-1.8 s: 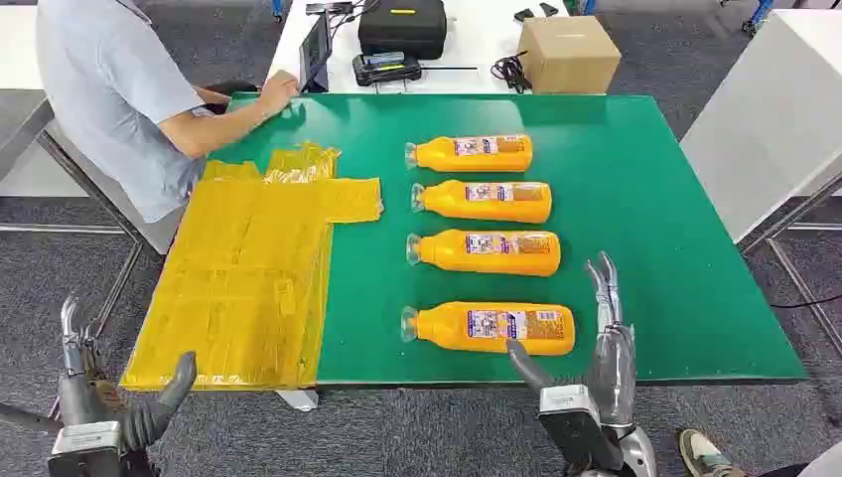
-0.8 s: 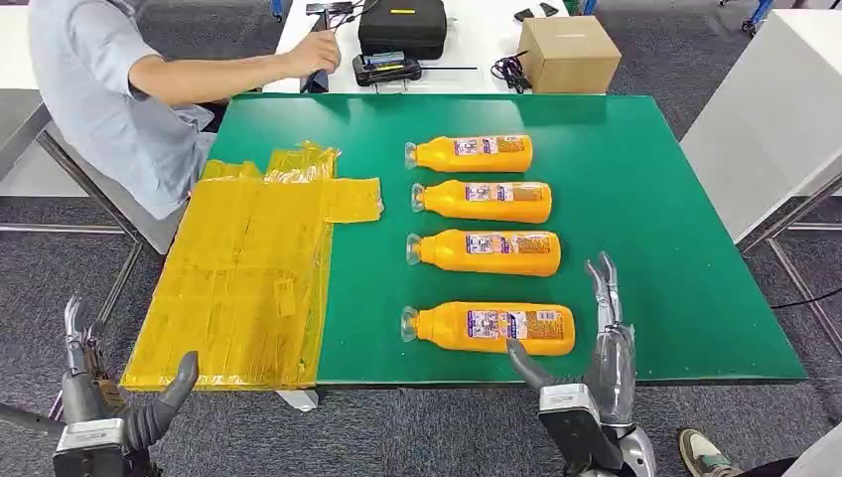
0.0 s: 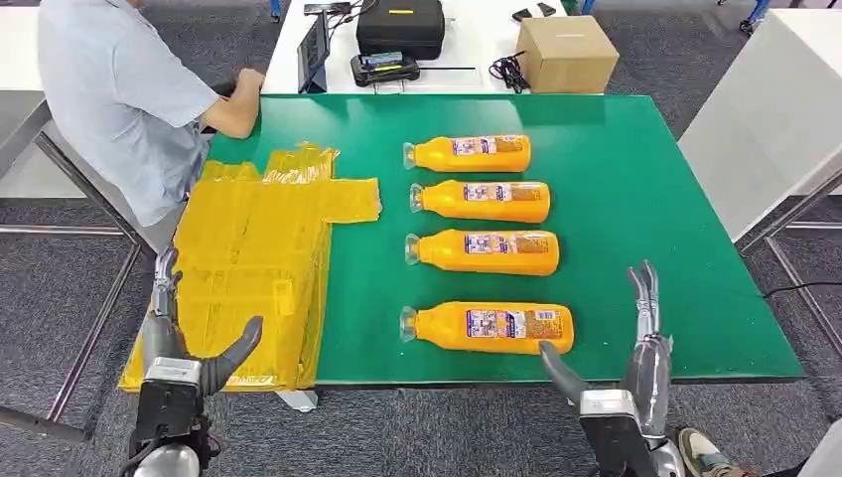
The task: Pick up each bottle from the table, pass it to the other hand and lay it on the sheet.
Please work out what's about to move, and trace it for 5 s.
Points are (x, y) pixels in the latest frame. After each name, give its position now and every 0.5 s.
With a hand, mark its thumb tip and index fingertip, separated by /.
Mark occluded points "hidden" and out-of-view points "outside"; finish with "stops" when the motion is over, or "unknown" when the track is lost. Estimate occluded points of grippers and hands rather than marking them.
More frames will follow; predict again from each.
orange bottle: (491, 327) (491, 327) (491, 327) (491, 327) (492, 328) (493, 329) (501, 328) (505, 325) (507, 326) (504, 308) (498, 284)
left robot hand: (258, 319)/(174, 250) (327, 327)/(264, 243) (373, 333)/(325, 240) (383, 335)/(338, 241) (388, 338)/(344, 240) (388, 339)/(345, 241) (390, 340)/(347, 241) (396, 341)/(354, 239) (401, 340)/(358, 237) (396, 337)/(356, 245) (388, 332)/(352, 256)
right robot hand: (543, 344)/(631, 269) (509, 342)/(558, 263) (482, 346)/(504, 264) (474, 356)/(490, 281) (477, 363)/(495, 296) (483, 363)/(502, 297) (500, 359)/(517, 292) (518, 353)/(526, 298) (524, 353)/(531, 301) (523, 341)/(533, 289) (520, 326)/(536, 273)

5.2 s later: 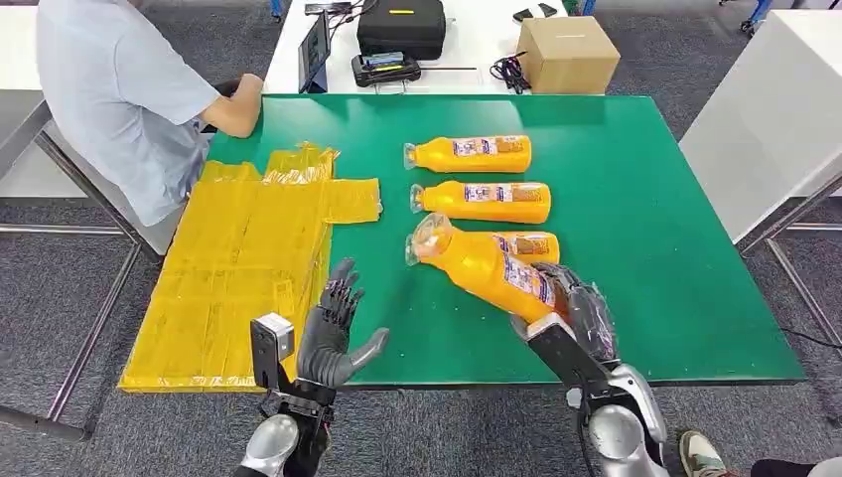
orange bottle: (496, 274) (450, 282) (404, 290) (373, 294) (370, 292) (350, 274) (312, 256) (297, 267) (288, 281) (281, 285) (278, 281)
left robot hand: (385, 331)/(350, 260) (390, 326)/(358, 256) (395, 321)/(365, 251) (393, 314)/(373, 255) (394, 314)/(355, 264) (375, 298)/(333, 247) (338, 282)/(318, 221) (326, 294)/(322, 235) (318, 309)/(317, 254) (314, 310)/(315, 259) (316, 300)/(318, 249)
right robot hand: (518, 320)/(537, 266) (477, 328)/(490, 272) (436, 336)/(444, 277) (399, 344)/(407, 278) (382, 360)/(396, 271) (391, 359)/(411, 269) (399, 347)/(426, 256) stops
human hand on the right: outside outside outside outside outside outside outside (783, 143)/(762, 155) (746, 156)/(726, 169) (722, 174)/(702, 187) (748, 176)/(727, 189)

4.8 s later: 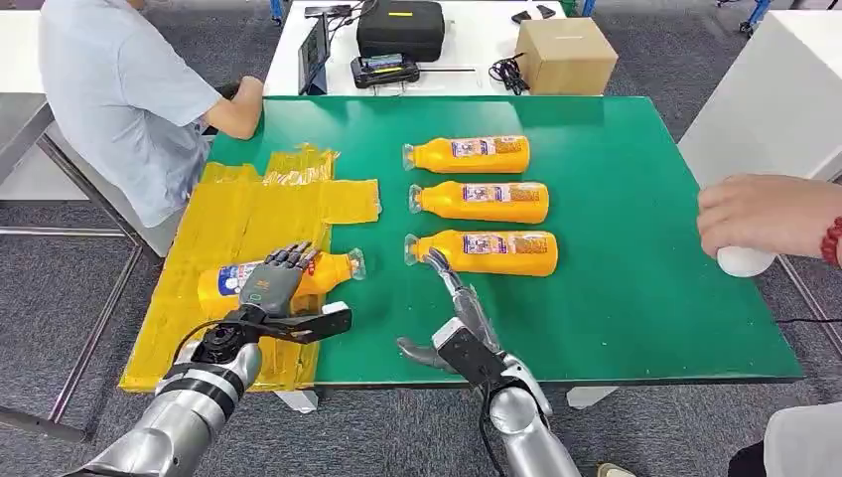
orange bottle: (278, 281) (278, 282) (278, 284) (278, 286) (278, 286) (278, 286) (278, 286) (278, 259) (278, 214) (279, 168) (279, 150)
orange bottle: (487, 252) (487, 252) (487, 252) (487, 254) (489, 265) (488, 278) (483, 295) (486, 299) (493, 293) (500, 288) (512, 287)
left robot hand: (316, 299)/(317, 249) (317, 300)/(318, 249) (338, 292)/(341, 230) (358, 288)/(355, 214) (371, 296)/(336, 210) (384, 306)/(335, 215) (395, 320)/(359, 231) (405, 329)/(374, 239) (413, 335)/(384, 243) (422, 340)/(395, 246) (428, 344)/(403, 249)
right robot hand: (397, 341)/(428, 252) (397, 343)/(426, 252) (400, 342)/(429, 253) (410, 337)/(440, 252) (445, 318)/(484, 238) (469, 312)/(511, 240) (477, 324)/(511, 265) (487, 326)/(513, 274) (498, 320)/(516, 272) (509, 315)/(519, 270) (525, 312)/(530, 269)
human hand on the left: (250, 82)/(259, 80) (253, 83)/(262, 82) (250, 79)/(260, 77) (268, 96)/(278, 97) (365, 201)/(374, 212) (424, 265)/(429, 286) (426, 268)/(422, 300) (389, 227)/(386, 258) (328, 156)/(331, 179) (267, 86)/(275, 99) (234, 77)/(244, 81)
human hand on the right: (720, 188)/(700, 202) (789, 158)/(768, 170) outside outside outside outside outside outside outside outside outside

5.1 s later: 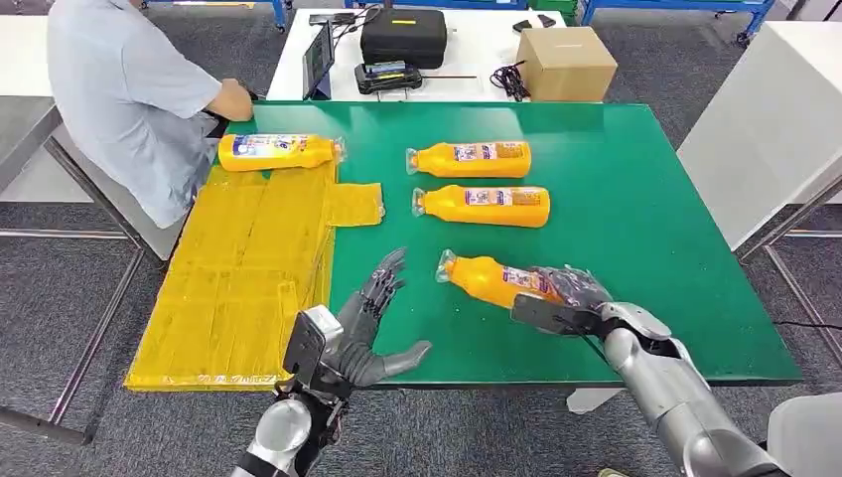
orange bottle: (516, 287) (450, 282) (418, 264) (400, 270) (388, 283) (372, 285) (355, 287) (341, 283) (330, 276) (318, 270) (301, 272)
left robot hand: (429, 344)/(404, 249) (382, 296)/(334, 240) (376, 296)/(338, 261) (385, 296)/(350, 248) (409, 312)/(364, 279) (400, 306)/(355, 275) (391, 300)/(345, 270) (374, 291)/(327, 266) (363, 280)/(311, 261) (352, 279)/(305, 254) (326, 290)/(308, 247)
right robot hand: (529, 312)/(533, 269) (474, 329)/(478, 269) (438, 314)/(446, 248) (420, 323)/(430, 260) (409, 335)/(414, 271) (393, 340)/(401, 271) (376, 345)/(387, 270) (384, 345)/(393, 264) (391, 337)/(403, 253) (395, 330)/(414, 244) (397, 341)/(417, 252)
human hand on the left: (232, 83)/(241, 86) (220, 76)/(229, 79) stops

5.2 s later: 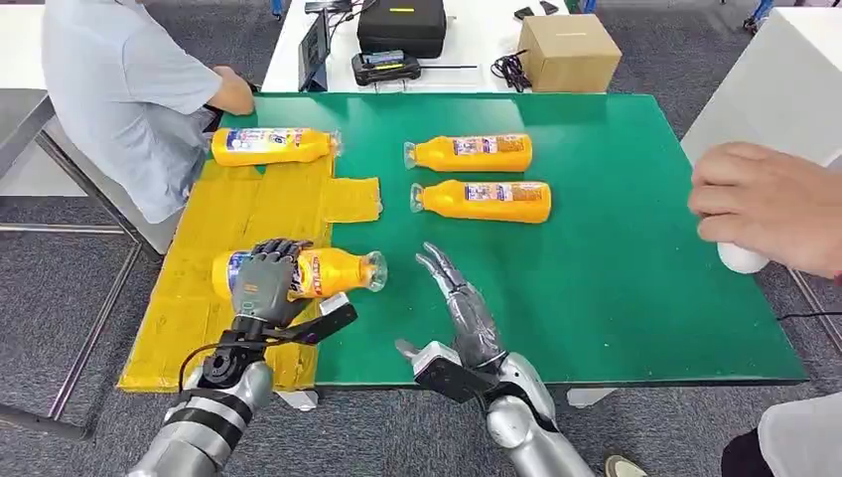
orange bottle: (295, 273) (268, 286) (273, 285) (279, 285) (287, 287) (291, 287) (291, 287) (291, 287) (284, 259) (275, 223) (266, 188)
orange bottle: (484, 200) (484, 200) (484, 200) (484, 200) (484, 200) (484, 200) (484, 200) (486, 287) (487, 306) stops
left robot hand: (316, 295)/(309, 244) (288, 312)/(287, 260) (293, 304)/(292, 255) (303, 305)/(302, 250) (343, 305)/(332, 243) (360, 304)/(327, 230) (360, 302)/(299, 214) (384, 311)/(323, 237) (400, 324)/(346, 248) (414, 337)/(365, 254) (427, 350)/(384, 260)
right robot hand: (397, 345)/(418, 256) (396, 345)/(417, 257) (399, 342)/(420, 255) (401, 341)/(422, 255) (404, 342)/(425, 256) (417, 337)/(449, 253) (437, 327)/(486, 248) (496, 336)/(528, 264) (502, 337)/(525, 268) (491, 335)/(511, 268) (480, 334)/(496, 268)
human hand on the left: (217, 72)/(226, 75) (219, 72)/(228, 74) (220, 74)/(229, 77) (222, 75)/(231, 78) (220, 70)/(231, 71) (292, 105)/(298, 115) (412, 169)/(410, 193) (435, 271)/(423, 291) (401, 247)/(395, 261) (357, 188)/(363, 198) (314, 129)/(330, 134)
human hand on the right: (714, 161)/(693, 178) (706, 163)/(685, 177) (691, 179)/(671, 192) (708, 174)/(688, 187) outside outside outside outside outside outside outside

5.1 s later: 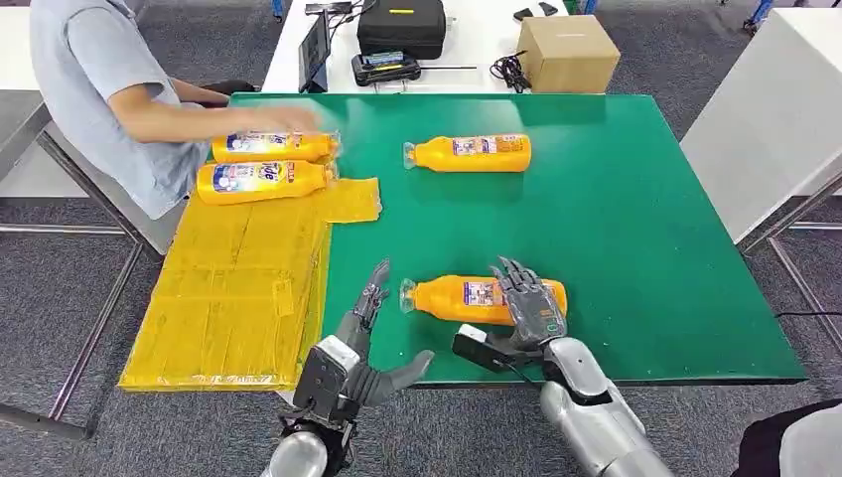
orange bottle: (487, 299) (487, 299) (488, 298) (490, 291) (496, 282) (496, 281) (489, 284) (465, 283) (418, 270) (411, 264) (405, 265)
left robot hand: (430, 353)/(388, 261) (433, 356)/(391, 264) (430, 376)/(396, 281) (436, 385)/(406, 288) (438, 386)/(408, 293) (436, 374)/(403, 280) (435, 366)/(400, 273) (413, 341)/(370, 264) (367, 306)/(318, 261) (371, 305)/(323, 258) (385, 311)/(337, 256)
right robot hand: (478, 333)/(493, 268) (475, 329)/(489, 264) (484, 323)/(504, 257) (501, 316)/(513, 257) (513, 311)/(522, 262) (518, 309)/(524, 261) (511, 311)/(517, 264) (488, 315)/(495, 264) (443, 315)/(449, 249) (434, 311)/(444, 246) (426, 311)/(437, 249)
human hand on the left: (305, 117)/(324, 121) (221, 59)/(233, 59) (233, 67)/(243, 67) stops

